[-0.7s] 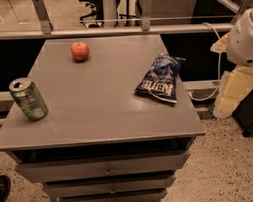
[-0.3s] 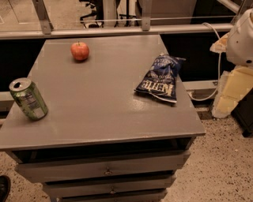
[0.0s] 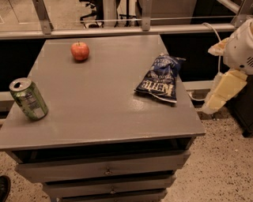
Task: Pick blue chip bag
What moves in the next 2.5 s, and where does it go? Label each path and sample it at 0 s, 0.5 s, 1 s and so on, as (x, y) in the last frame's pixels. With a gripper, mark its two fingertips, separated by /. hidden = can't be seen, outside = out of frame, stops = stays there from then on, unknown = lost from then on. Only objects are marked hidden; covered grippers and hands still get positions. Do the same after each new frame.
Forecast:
blue chip bag: (161, 79) (161, 79) (160, 78) (159, 74) (158, 66) (158, 63)
robot gripper: (205, 111)/(209, 51) (182, 99)/(194, 53) (167, 92)/(181, 57) (157, 86)/(170, 63) (159, 73)/(165, 63) (162, 64)/(164, 60)

